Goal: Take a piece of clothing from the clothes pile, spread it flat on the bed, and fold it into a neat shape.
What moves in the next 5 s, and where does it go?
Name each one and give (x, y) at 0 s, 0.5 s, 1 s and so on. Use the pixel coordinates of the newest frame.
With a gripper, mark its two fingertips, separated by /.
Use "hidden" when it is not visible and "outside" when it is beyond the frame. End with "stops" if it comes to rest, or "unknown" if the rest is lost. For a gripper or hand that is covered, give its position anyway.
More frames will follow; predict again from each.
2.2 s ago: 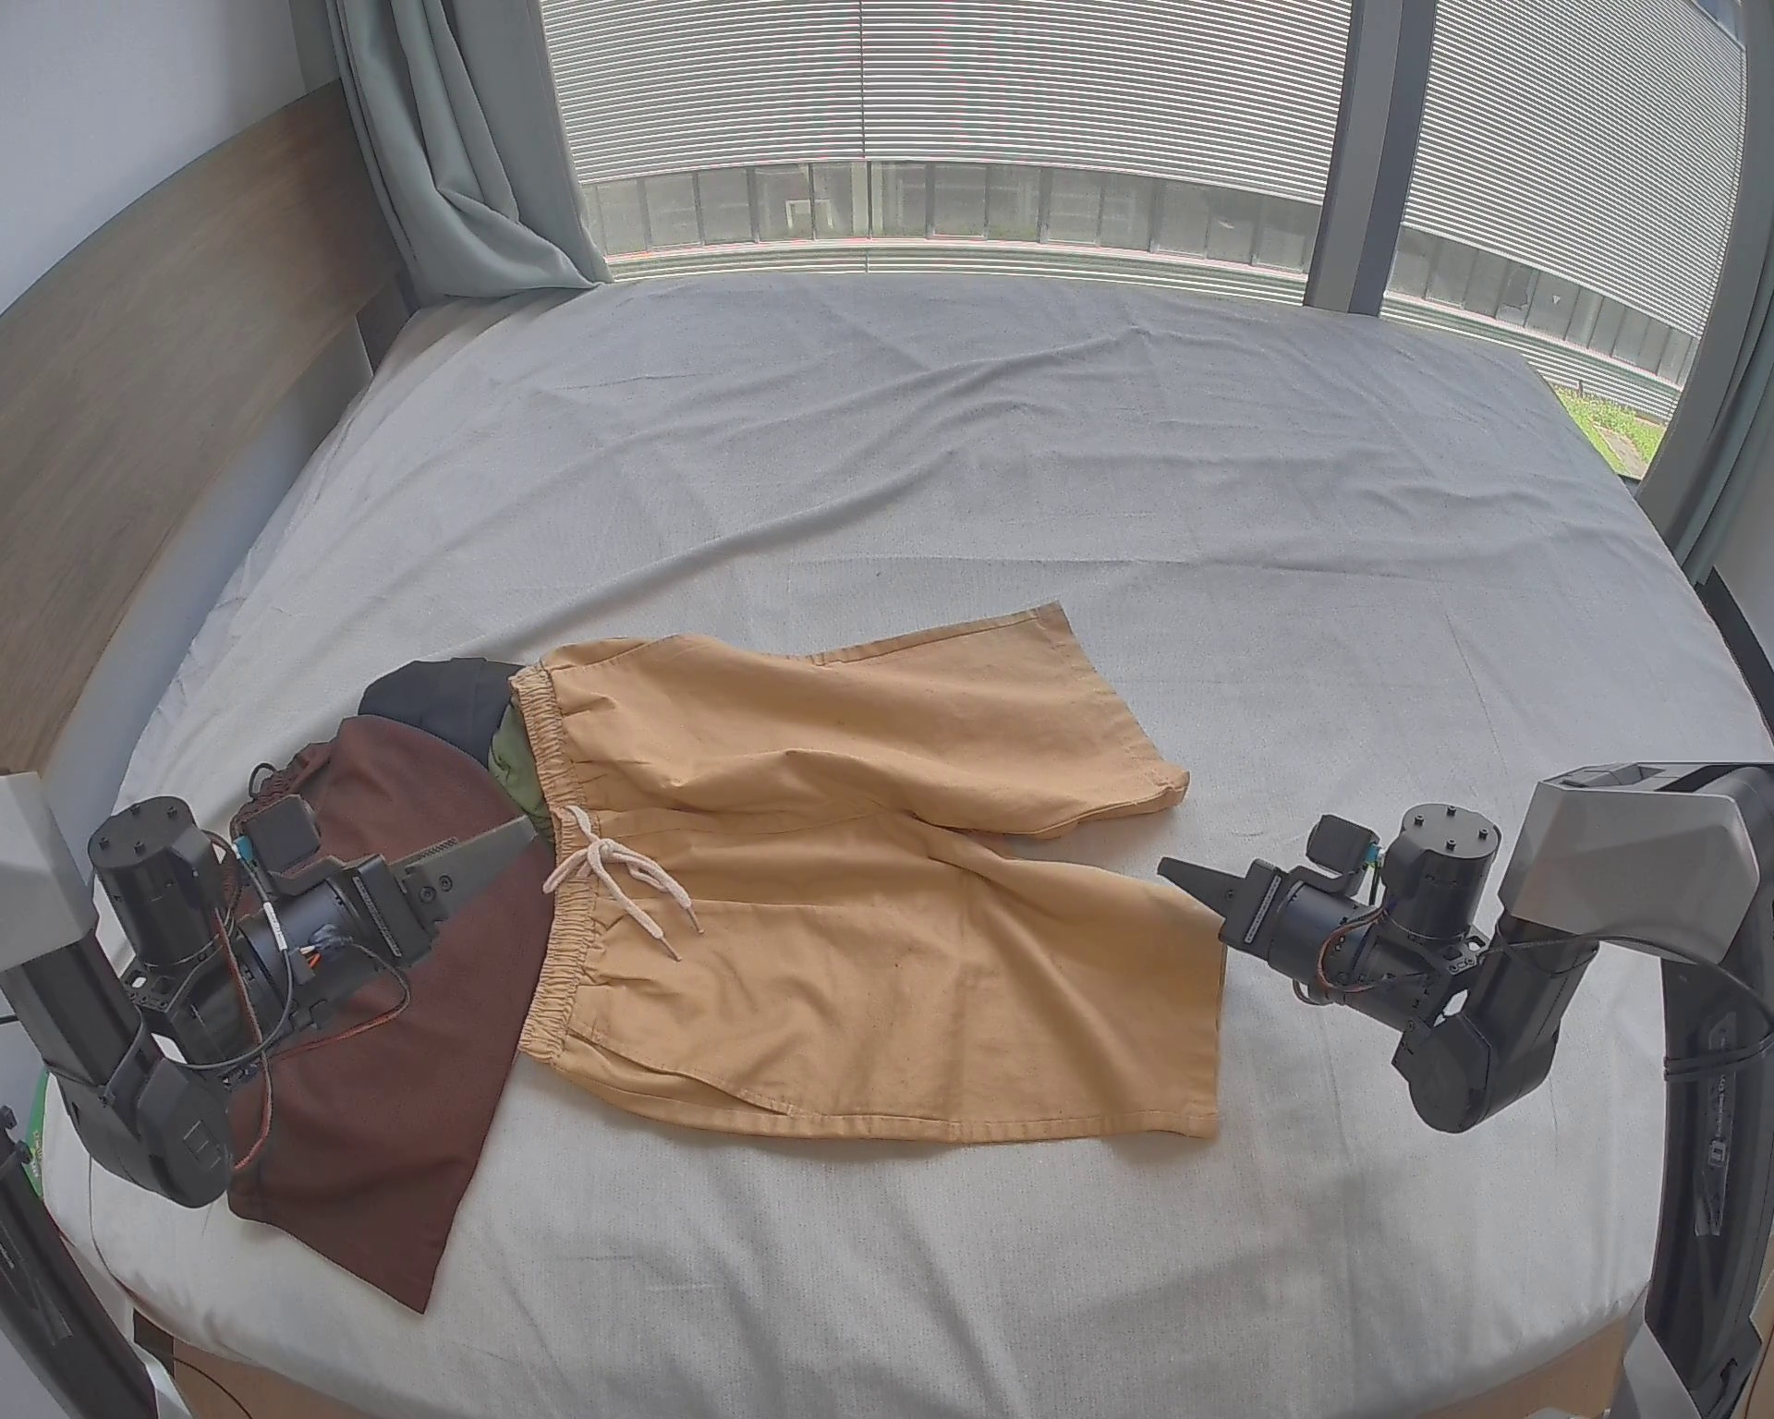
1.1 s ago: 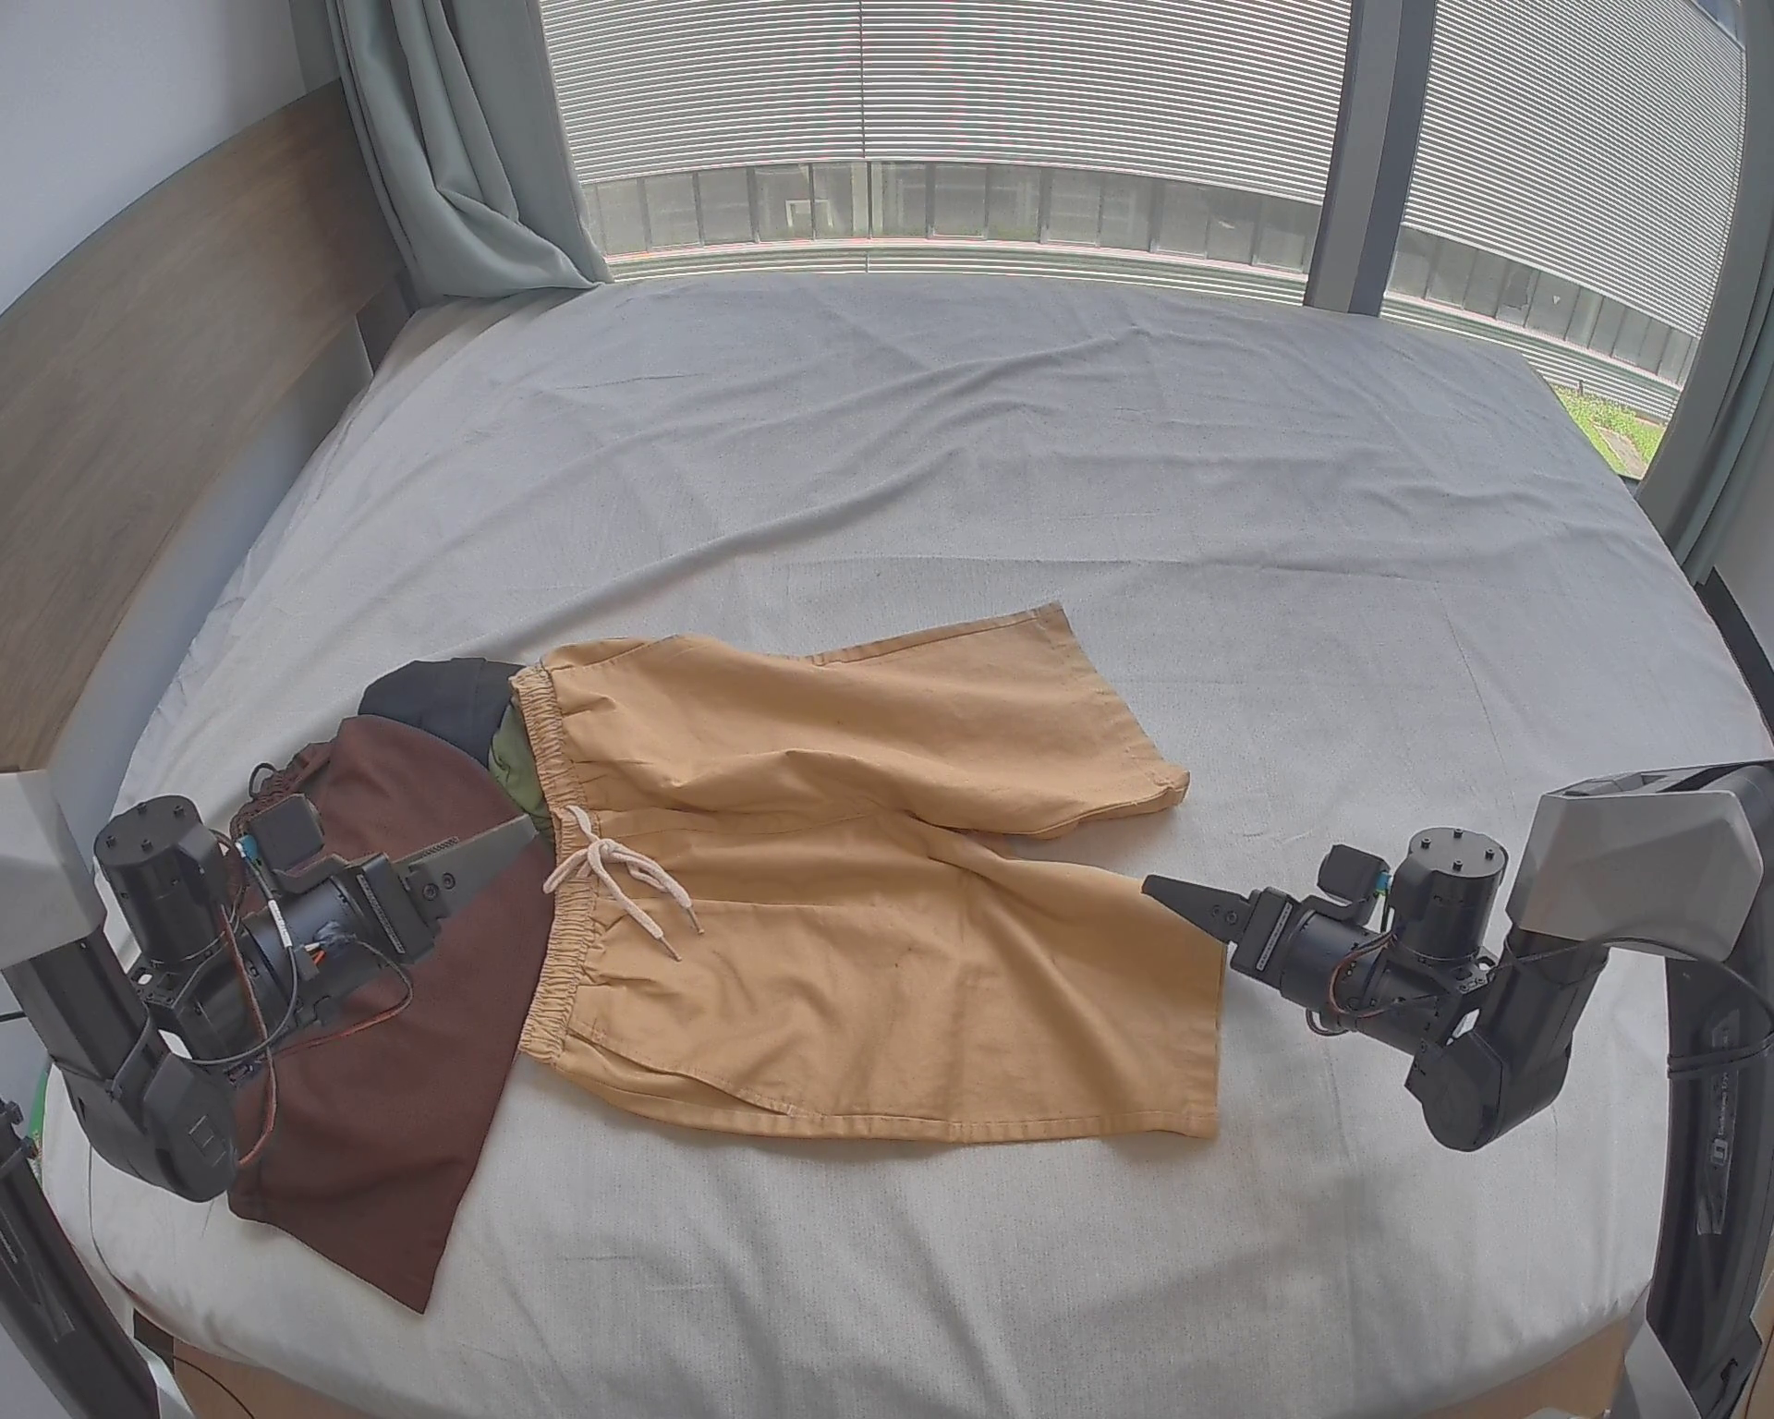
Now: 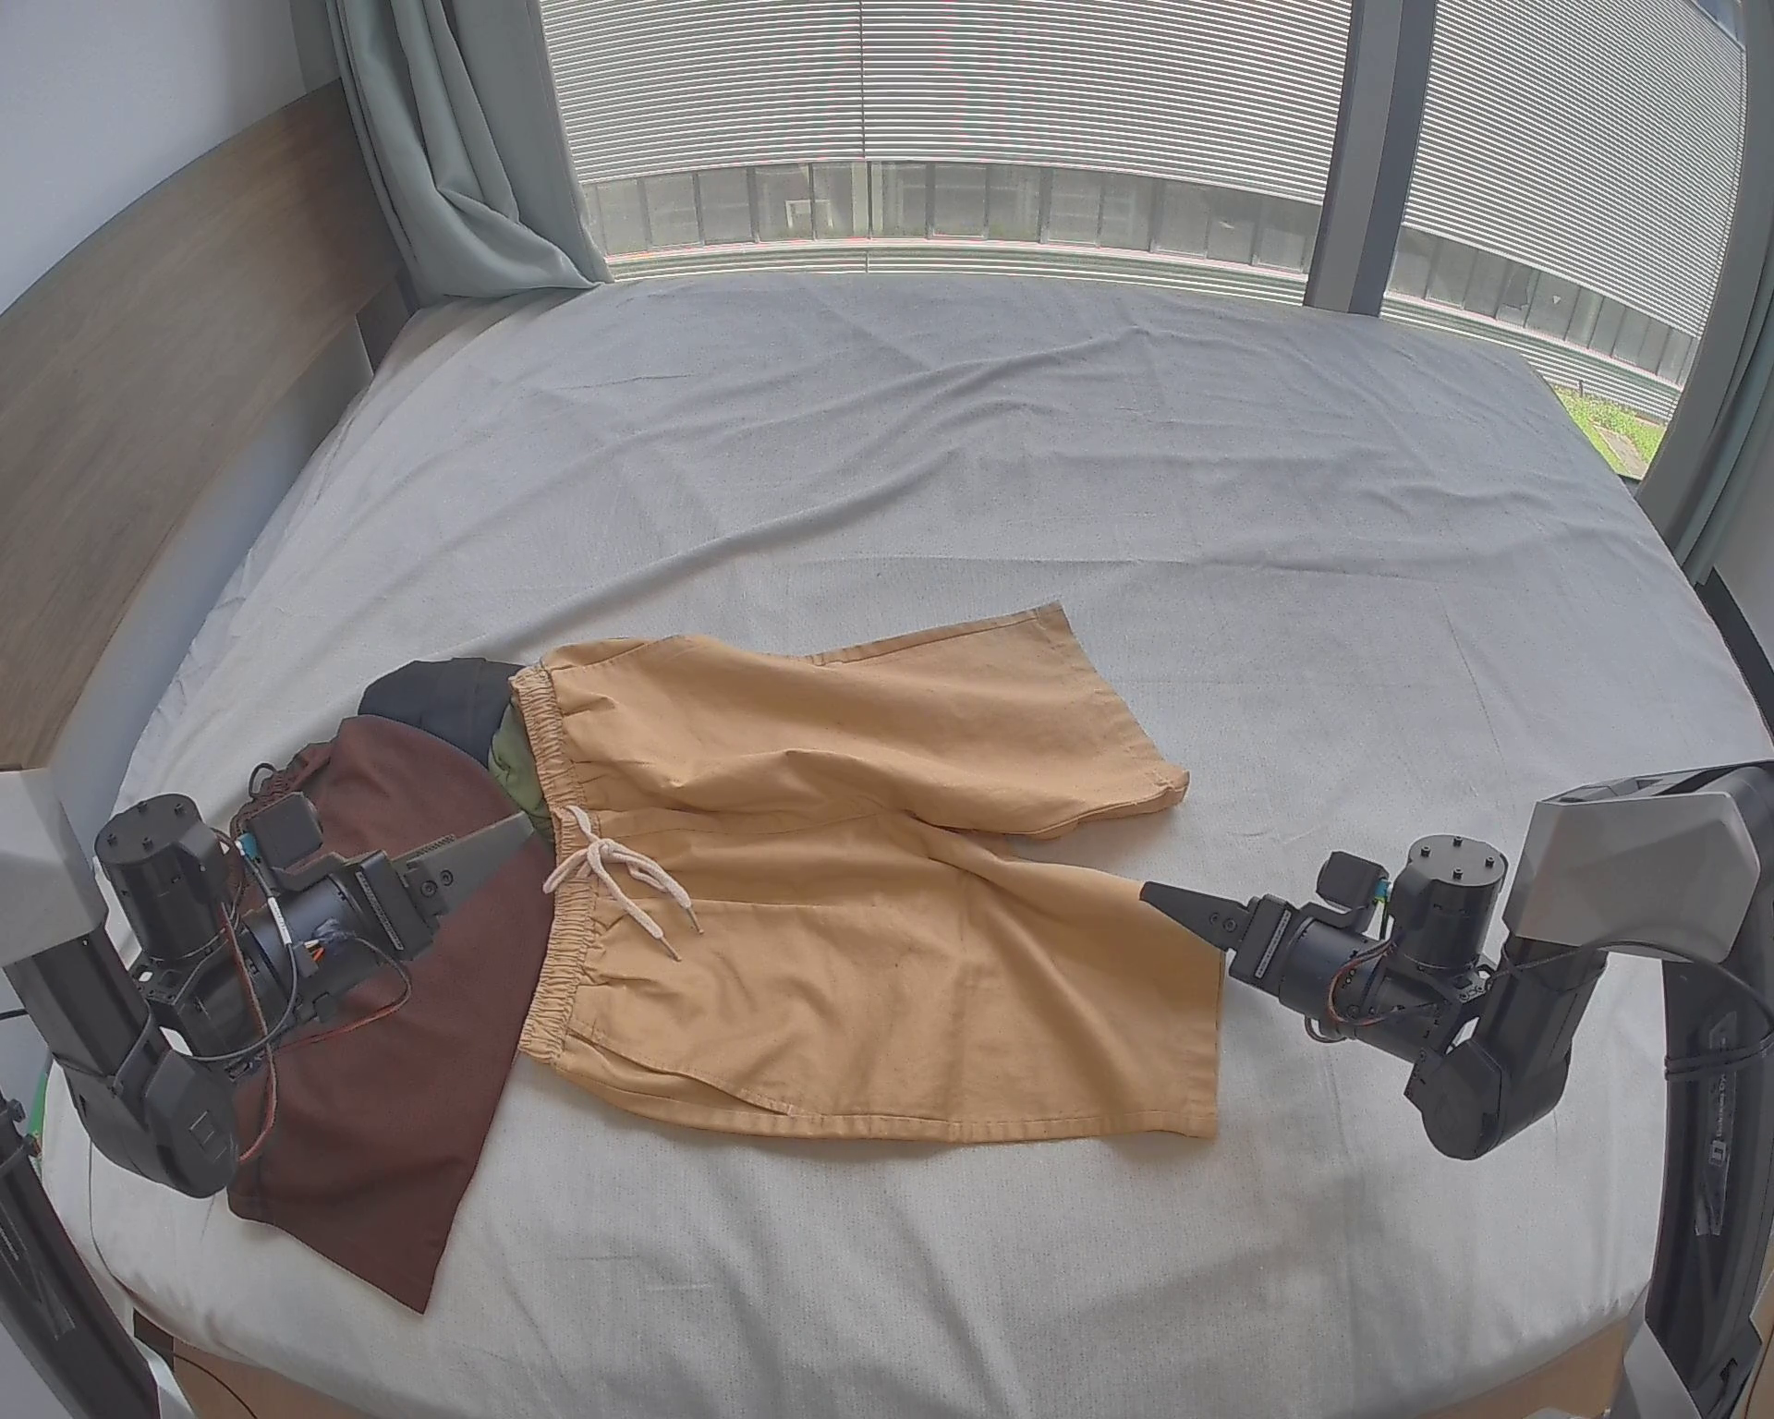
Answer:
robot's left gripper: (454, 846)/(523, 828) (454, 842)/(522, 824) (453, 839)/(521, 821) (452, 841)/(521, 822) (451, 840)/(520, 822) (452, 841)/(520, 822) (457, 865)/(528, 849) (459, 930)/(528, 930) (470, 982)/(540, 989) (496, 1022)/(566, 1028) (527, 1049)/(598, 1045)
robot's right gripper: (1148, 886)/(1207, 917) (1147, 855)/(1202, 885) (1177, 861)/(1179, 862) (1207, 876)/(1222, 883) (1158, 904)/(1221, 922) (1187, 880)/(1190, 880) (1199, 815)/(1202, 816) (1175, 822)/(1236, 843) (1222, 870)/(1284, 890) (1214, 875)/(1278, 890) (1213, 883)/(1278, 897)

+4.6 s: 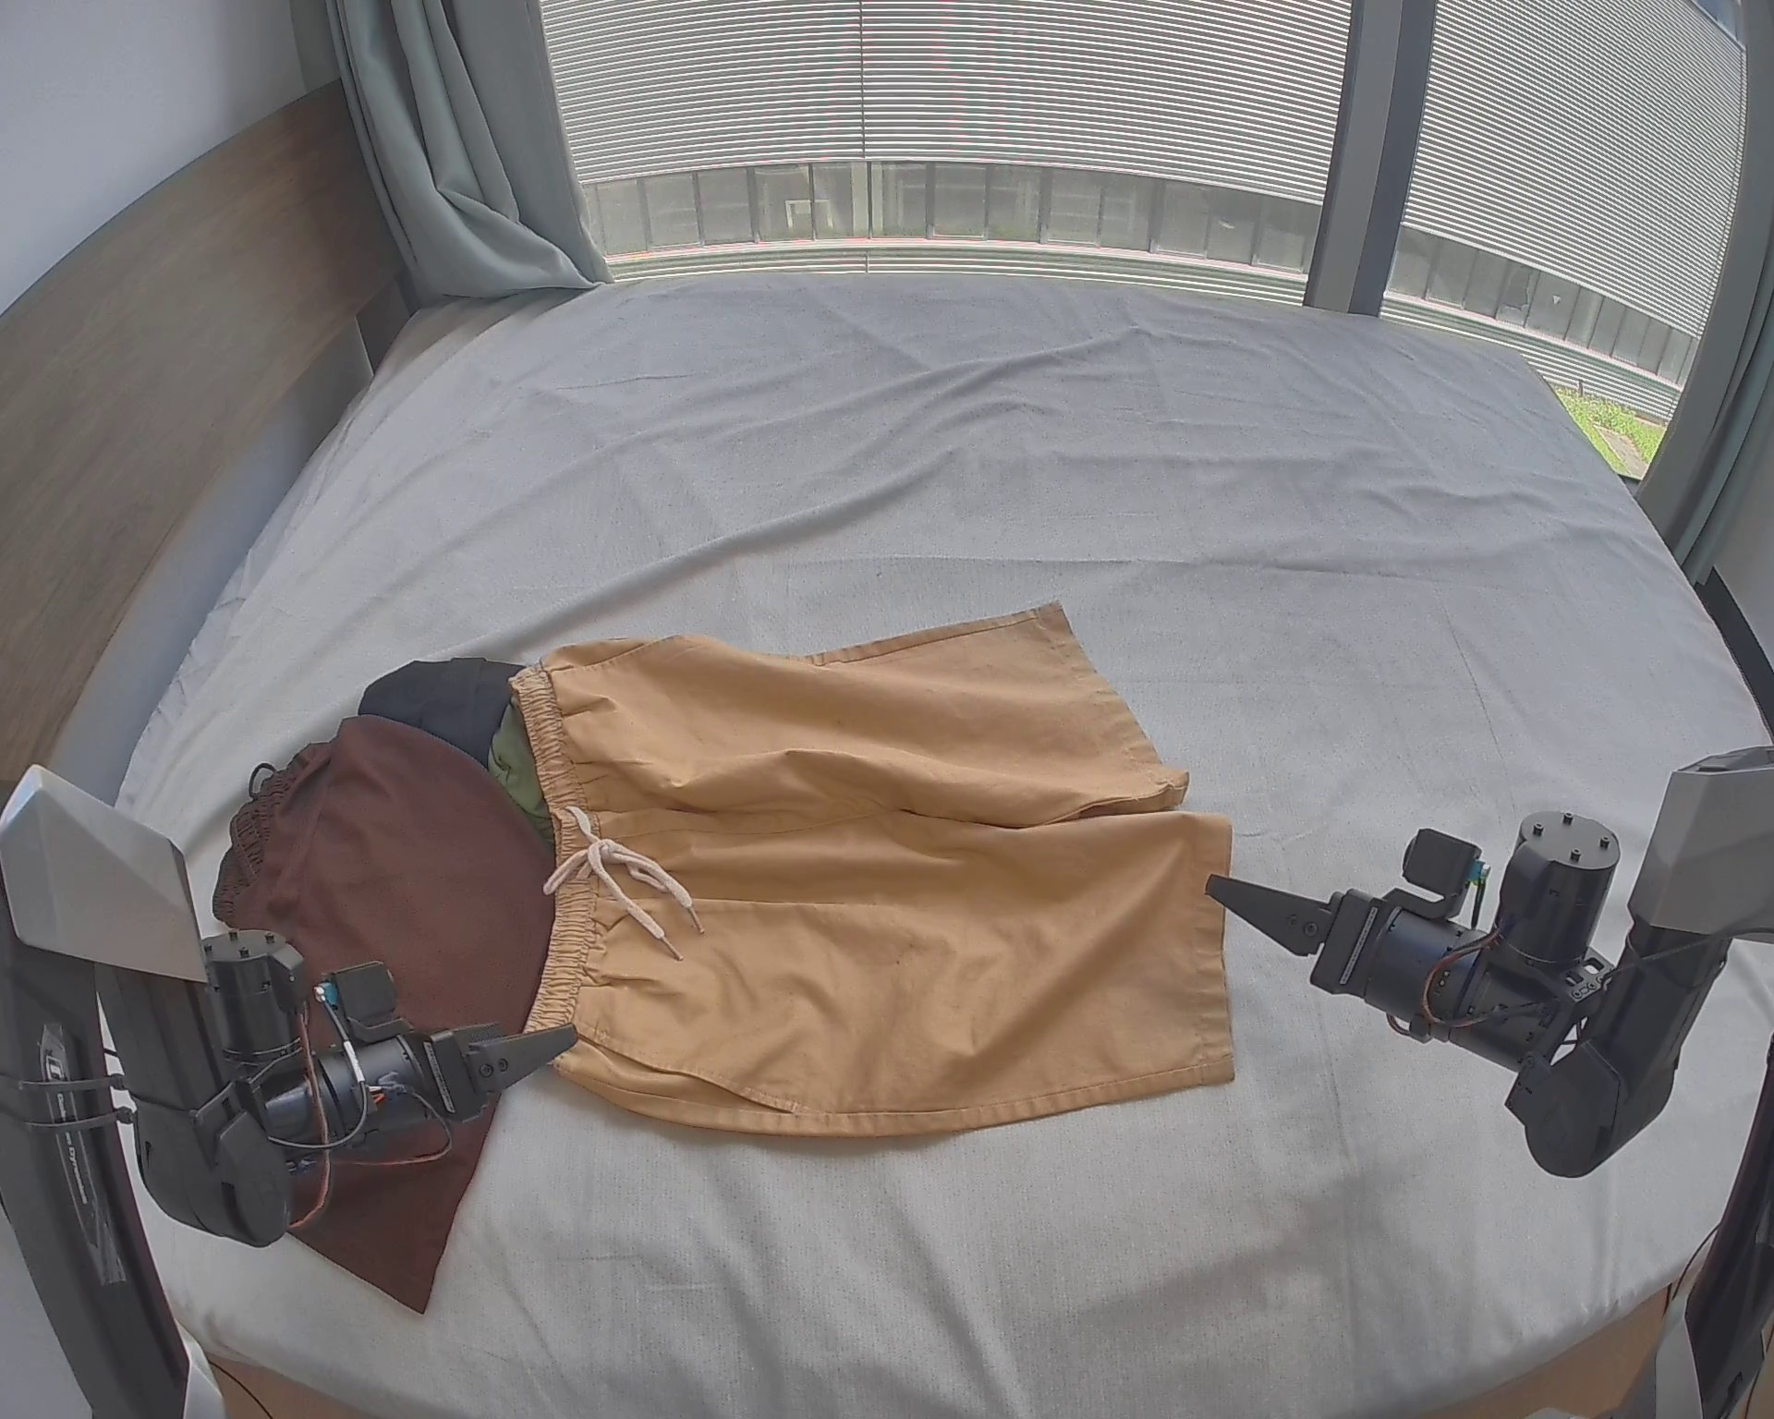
tan drawstring shorts: (865, 876) (865, 876) (865, 876) (865, 876) (865, 876) (865, 876) (868, 881) (873, 917) (879, 949) (879, 967) (878, 976)
robot's left gripper: (503, 1031)/(573, 1036) (530, 1050)/(601, 1044) (564, 1046)/(569, 1046) (566, 1048)/(571, 1047) (567, 1048)/(572, 1048) (567, 1047)/(572, 1047) (563, 1054)/(568, 1054) (541, 1128)/(545, 1130) (538, 1172)/(543, 1174) (542, 1211)/(546, 1214) (530, 1224)/(535, 1228)
robot's right gripper: (1213, 879)/(1277, 893) (1213, 882)/(1278, 897) (1210, 910)/(1276, 922) (1196, 1063)/(1272, 1054) (1174, 1073)/(1247, 1075) (1178, 1049)/(1211, 1055) (1202, 1067)/(1206, 1067) (1224, 1114)/(1228, 1114) (1239, 1169)/(1244, 1167) (1246, 1190)/(1250, 1188) (1245, 1197)/(1250, 1195)

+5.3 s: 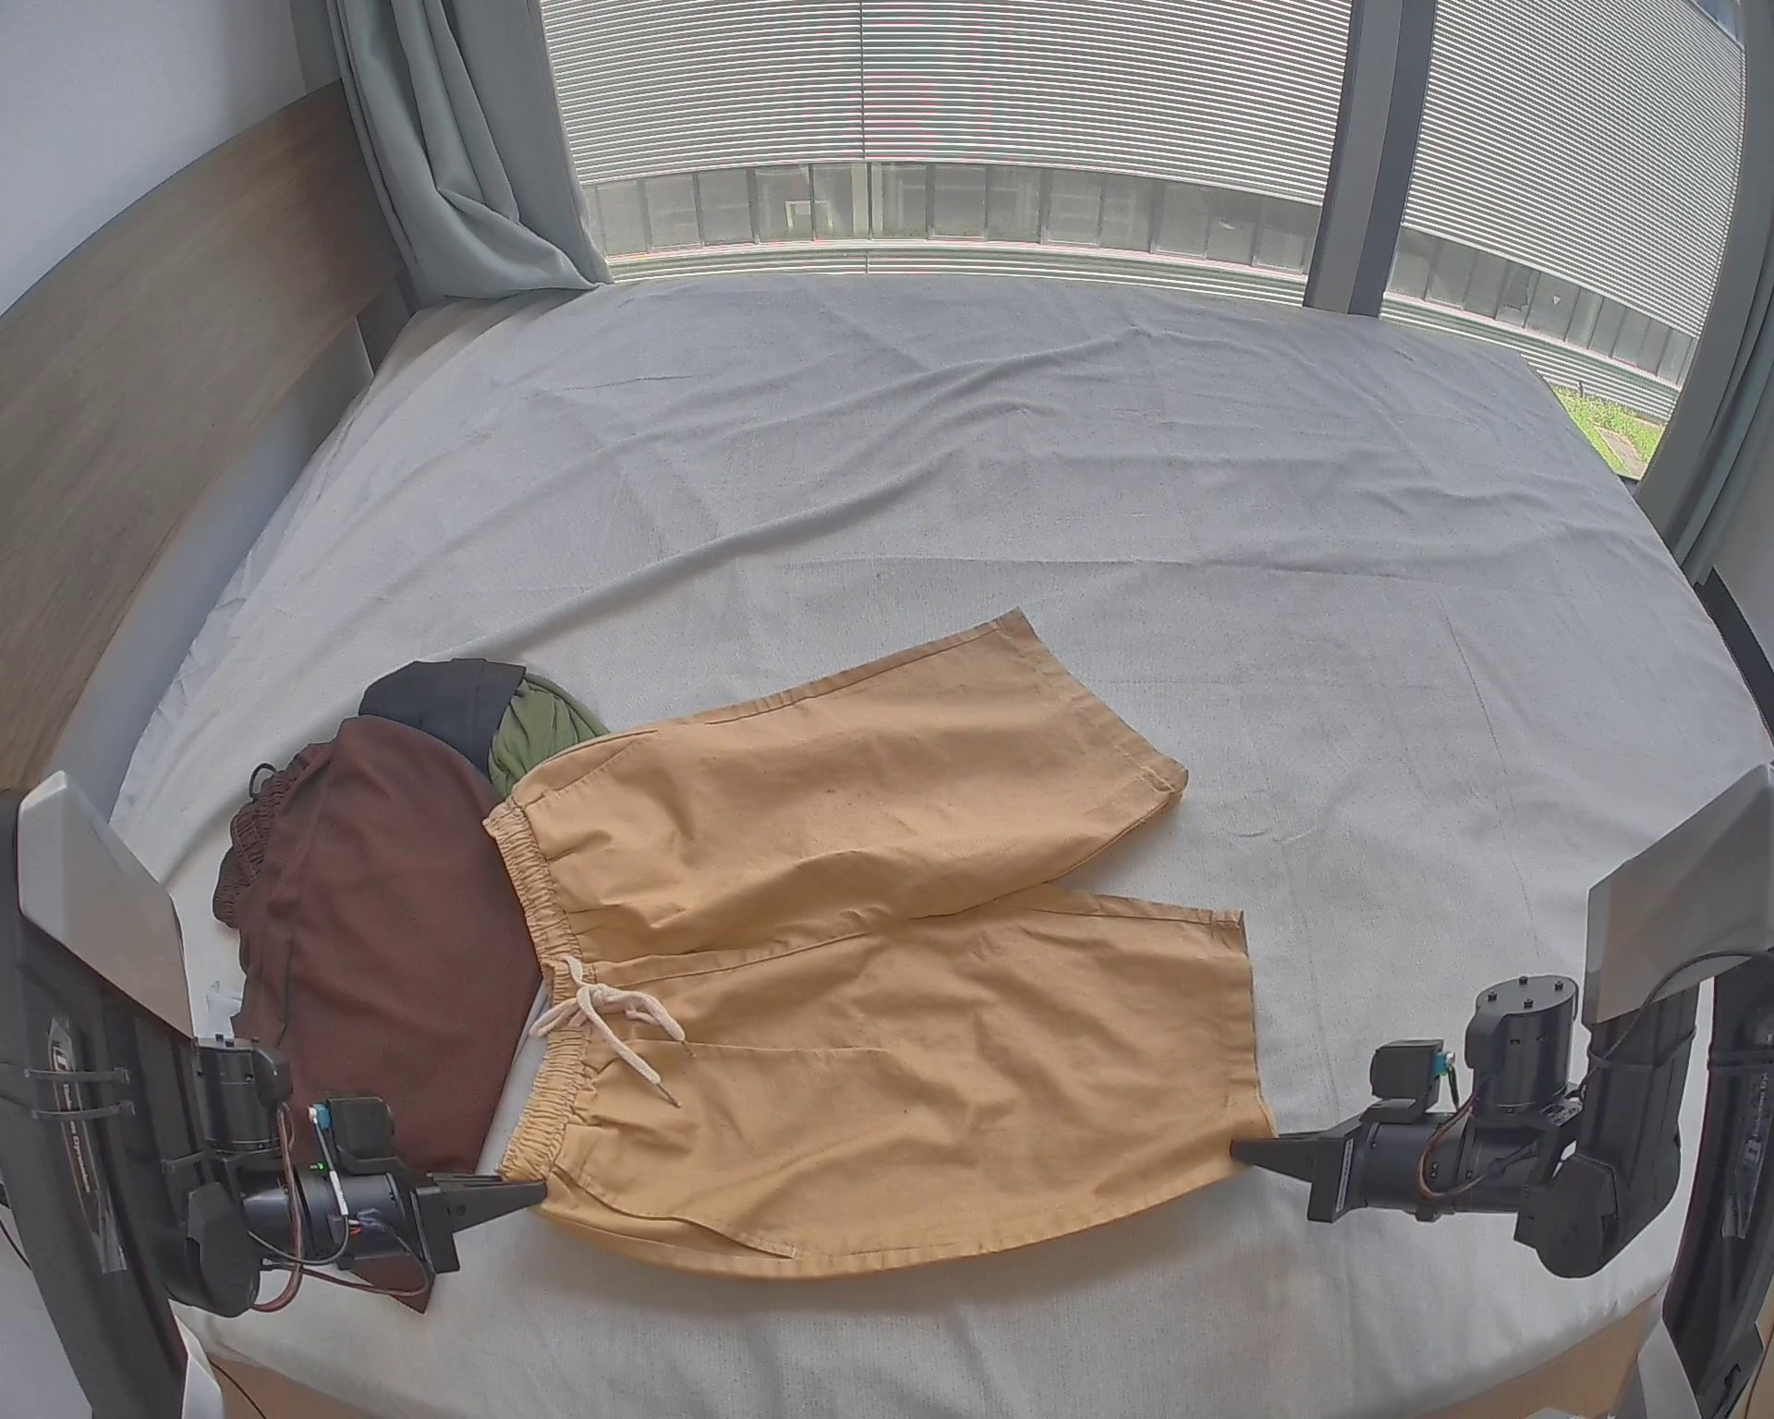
tan drawstring shorts: (876, 970) (870, 928) (870, 917) (877, 888) (884, 856) (895, 834) (884, 807) (882, 795) (875, 784) (864, 782) (853, 791)
robot's left gripper: (539, 1193)/(543, 1195) (553, 1060)/(557, 1062) (550, 1021)/(554, 1022) (533, 991)/(537, 992) (520, 944)/(524, 944) (510, 895)/(515, 894) (498, 848)/(503, 846) (492, 824)/(496, 821) (484, 814)/(487, 810) stops
robot's right gripper: (1235, 1146)/(1240, 1144) (1242, 1002)/(1246, 1002) (1247, 980)/(1250, 979) (1244, 958)/(1248, 957) (1233, 838)/(1236, 837) (1215, 716)/(1218, 717) (1172, 613)/(1175, 614) (1149, 574)/(1152, 575) (1143, 540)/(1147, 541) (1121, 537)/(1125, 538) (1105, 557)/(1109, 558)

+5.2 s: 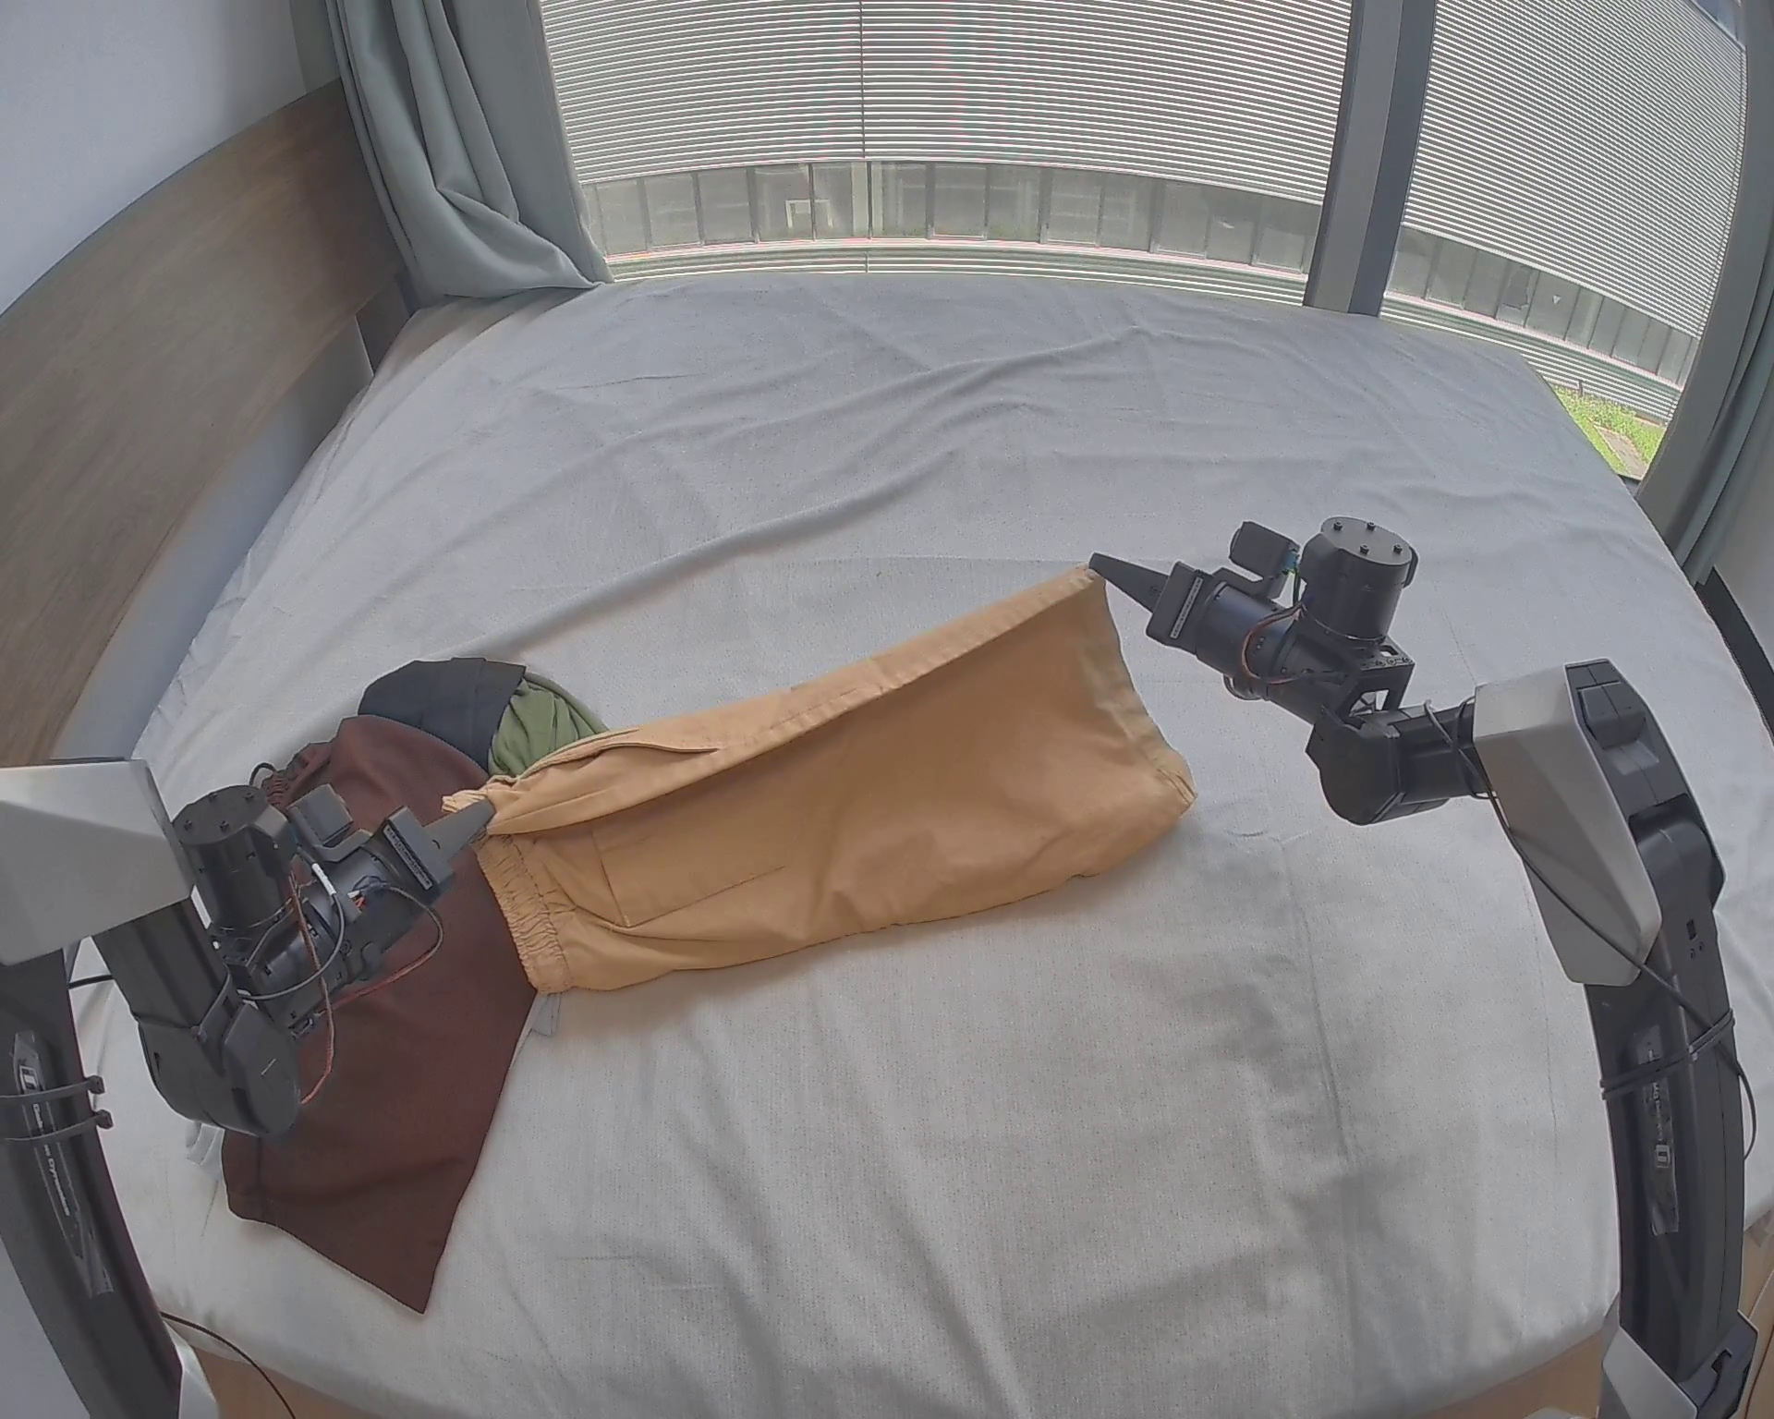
robot's left gripper: (485, 816)/(489, 811) (423, 798)/(475, 739) (418, 774)/(471, 714) (449, 763)/(507, 708) (477, 795)/(553, 767) (483, 807)/(564, 786) stops
robot's right gripper: (1096, 558)/(1112, 563) (1066, 566)/(1133, 589) (1057, 612)/(1128, 636) (1027, 664)/(1106, 682) (1019, 790)/(1103, 801) (1014, 861)/(1098, 870) (1004, 856)/(1087, 871) (944, 822)/(1021, 843) (883, 829)/(961, 852) (922, 853)/(936, 857) (949, 879)/(958, 882)

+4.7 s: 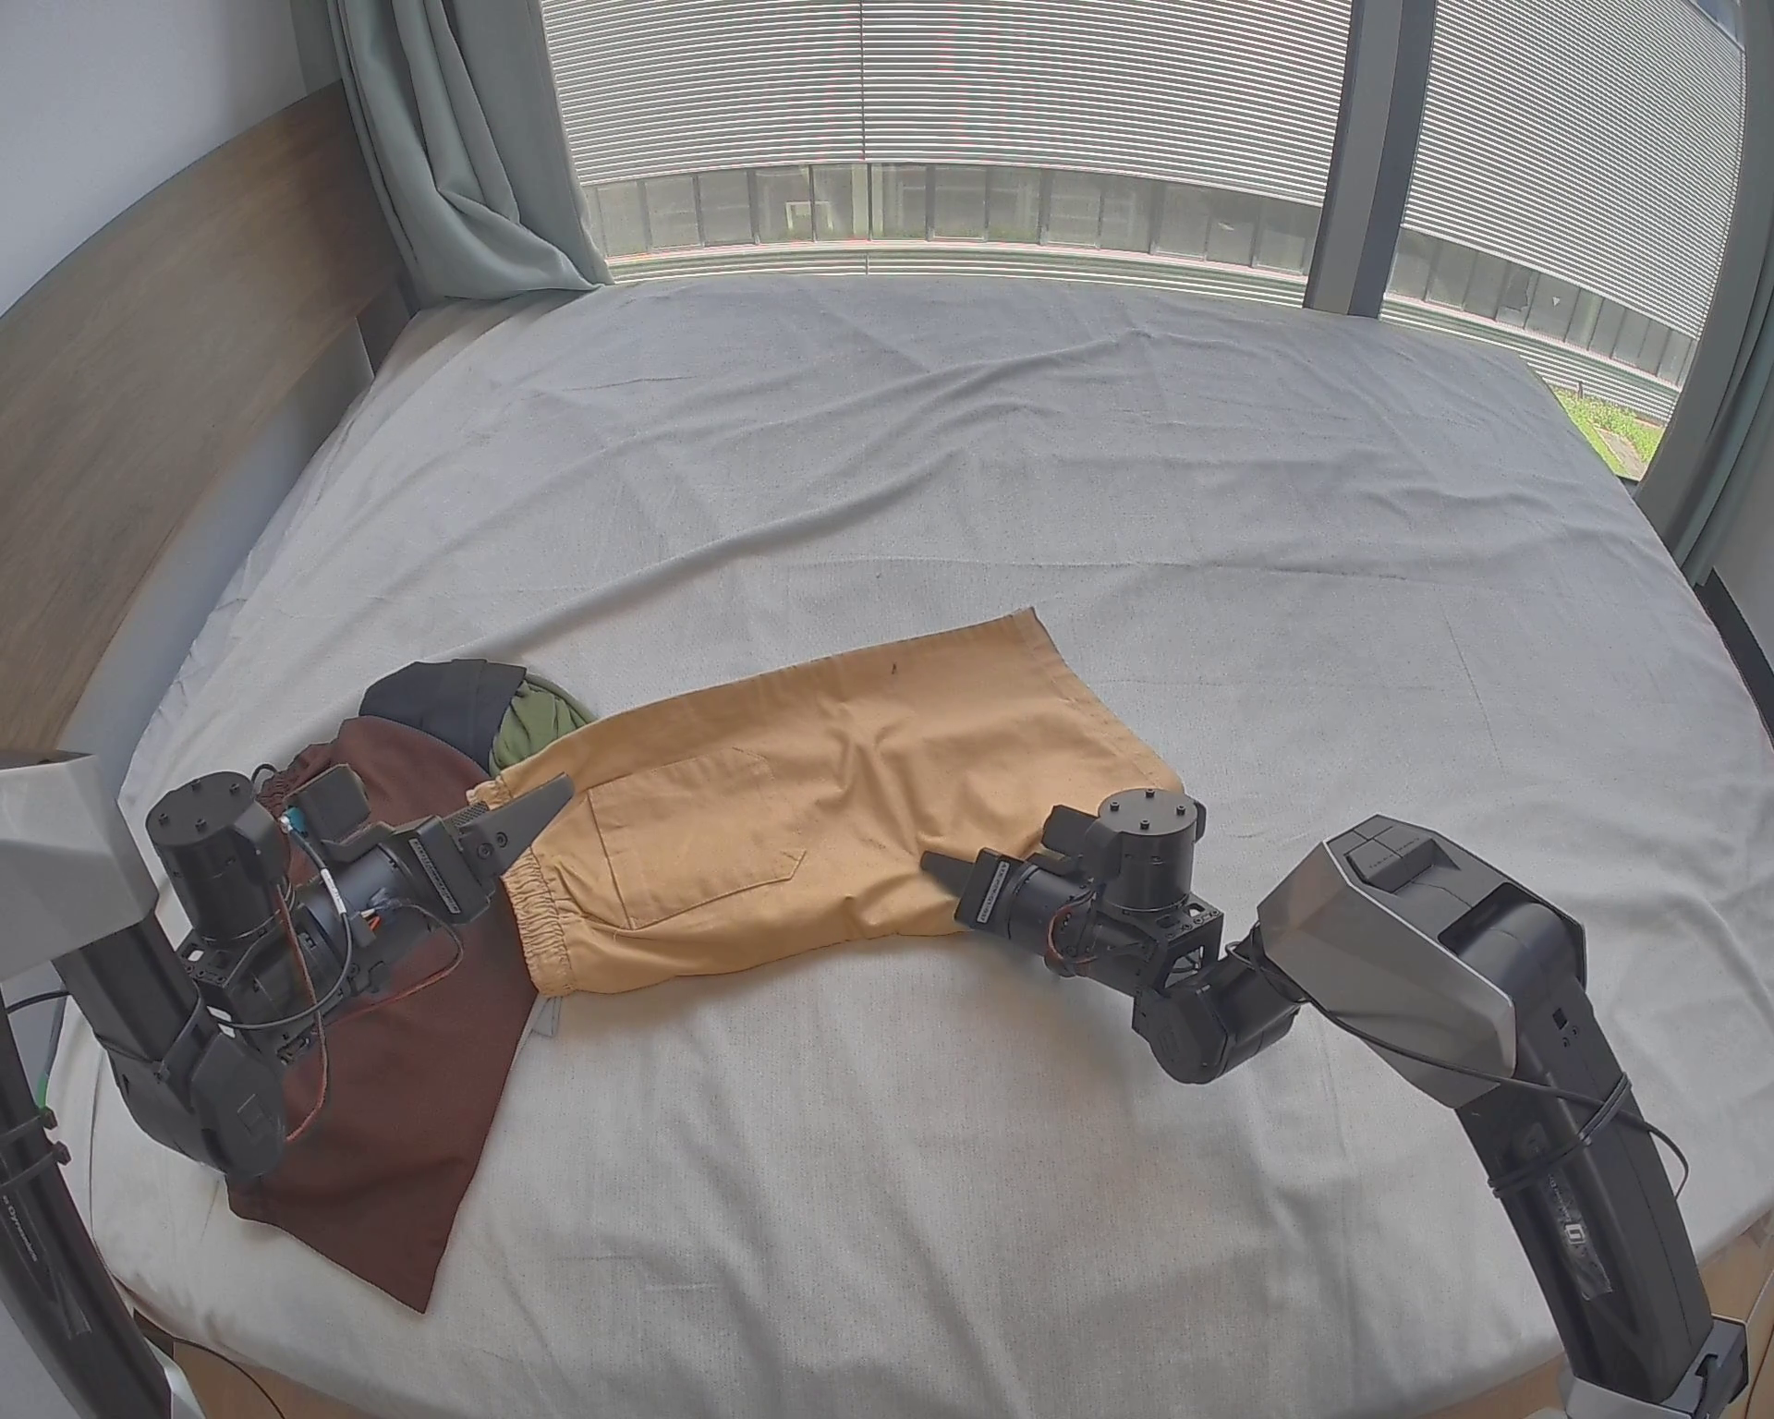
tan drawstring shorts: (837, 809) (868, 837) (908, 901) (948, 964) (957, 975) (966, 986) stops
robot's left gripper: (487, 812)/(567, 790) (490, 817)/(569, 795) (497, 825)/(575, 806) (503, 824)/(581, 805) (518, 823)/(591, 810) (527, 840)/(593, 837) (530, 841)/(593, 841) (527, 841)/(588, 848) (551, 909)/(616, 931) (596, 1023)/(664, 1032) (622, 1042)/(699, 1044)
robot's right gripper: (932, 863)/(941, 866) (966, 907)/(976, 909) (1026, 964)/(1036, 966) (1087, 1055)/(1099, 1055) (1102, 1079)/(1115, 1080) (1050, 1135)/(1160, 1123) (1049, 1129)/(1162, 1101) (1207, 901)/(1266, 902) (1370, 736)/(1380, 762) (1365, 757)/(1376, 780) (1338, 793)/(1355, 813)

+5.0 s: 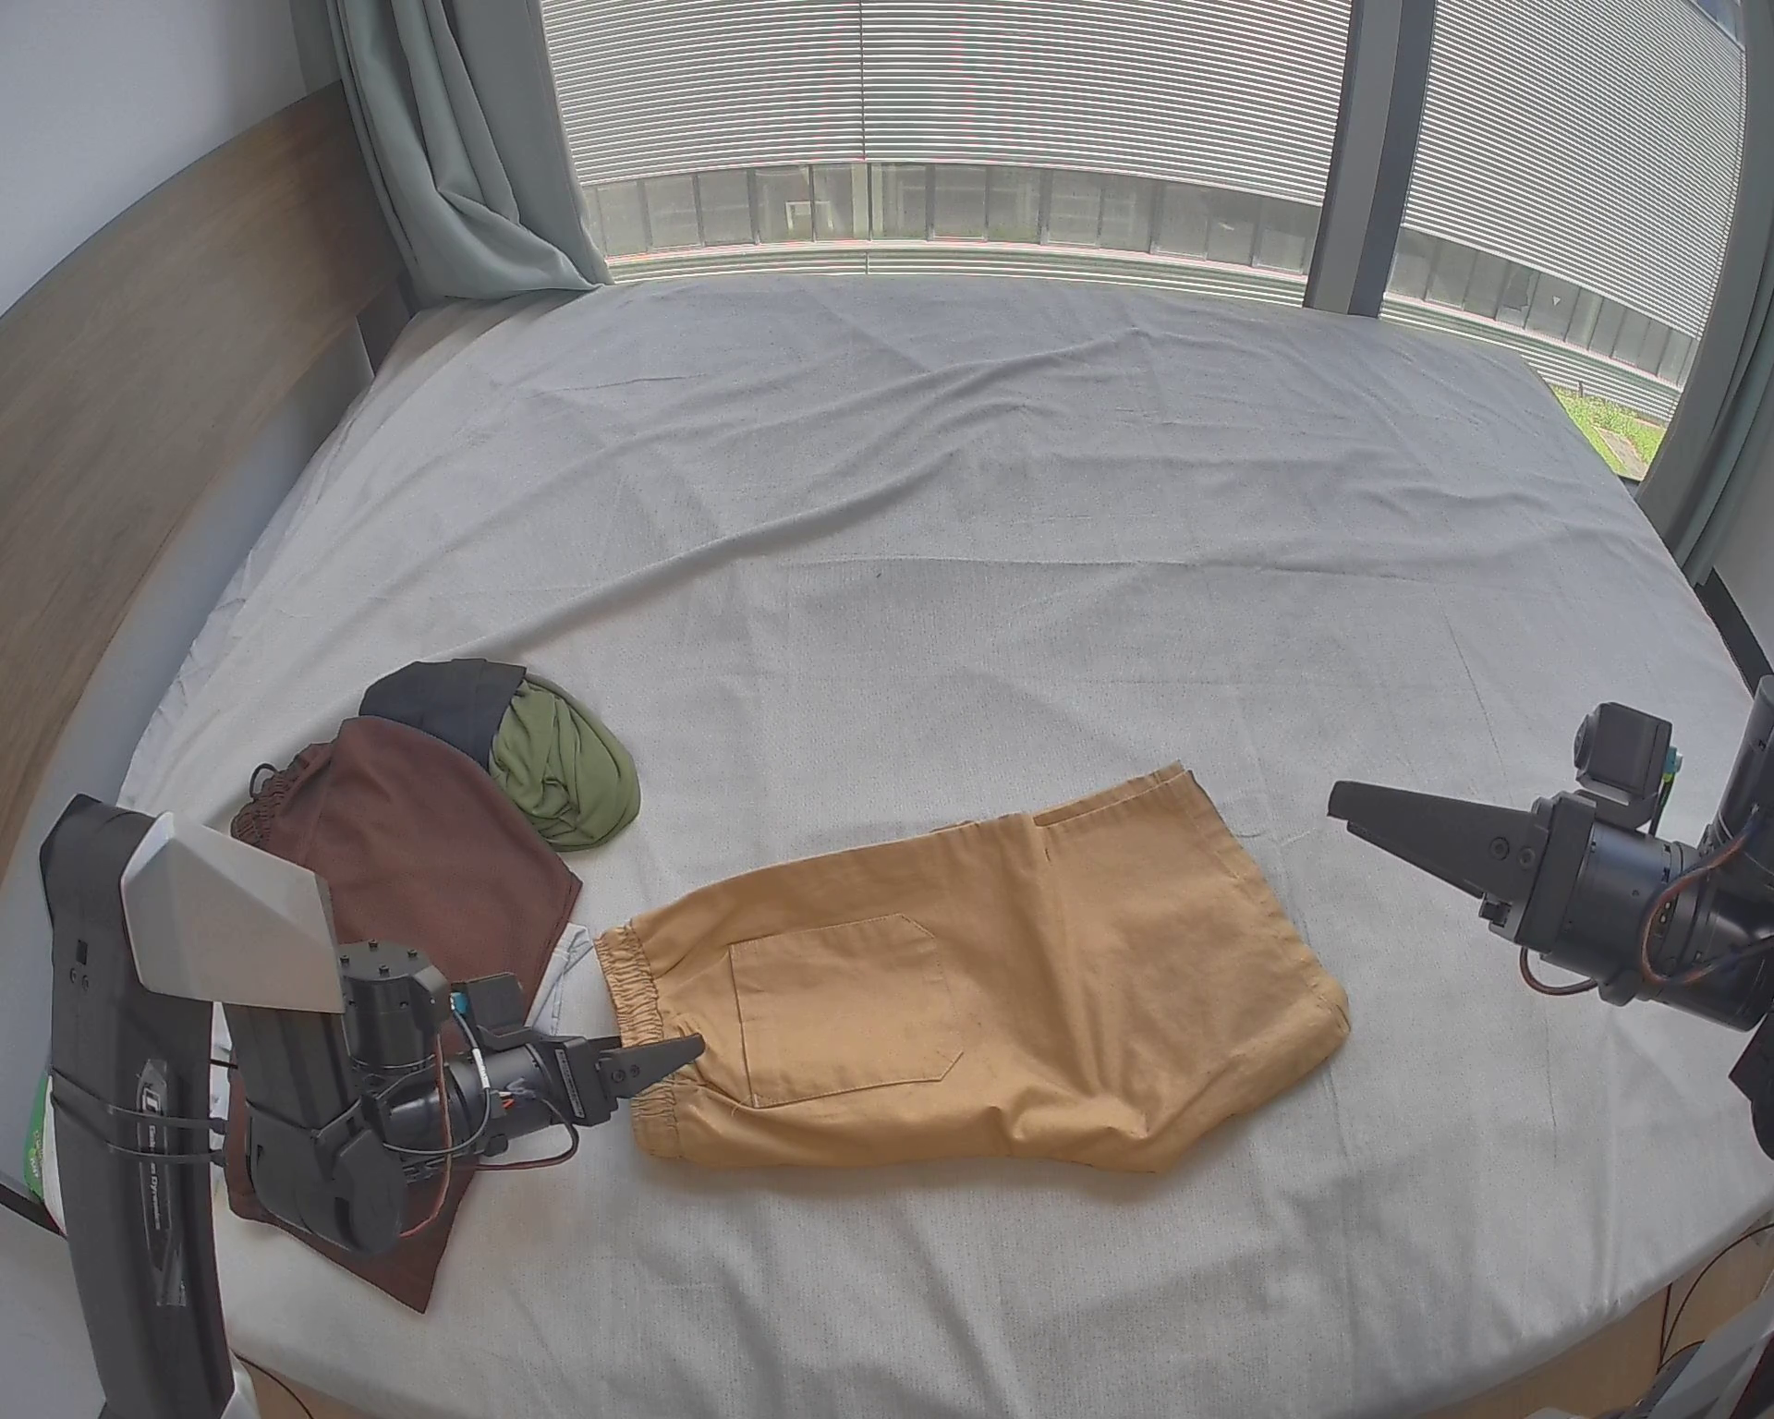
tan drawstring shorts: (973, 995) (968, 993) (964, 991) (959, 989) (924, 988) (896, 987) (875, 987) (857, 985) (845, 976) (834, 966) (823, 962)
robot's left gripper: (622, 1042)/(699, 1044) (656, 1021)/(739, 1008) (691, 1023)/(713, 1020) (671, 989)/(682, 987) (607, 974)/(615, 973) (600, 973)/(608, 971) (578, 963)/(585, 960) (553, 963)/(559, 960) (554, 937)/(561, 933) (540, 901)/(546, 896) (530, 888)/(536, 883)
robot's right gripper: (1338, 793)/(1355, 813) (1336, 797)/(1354, 817) (1336, 798)/(1354, 818) (1334, 806)/(1351, 825) (1316, 825)/(1339, 843) (1313, 831)/(1337, 848) (1310, 834)/(1333, 851) (1298, 838)/(1322, 850) (1278, 864)/(1307, 874) stops

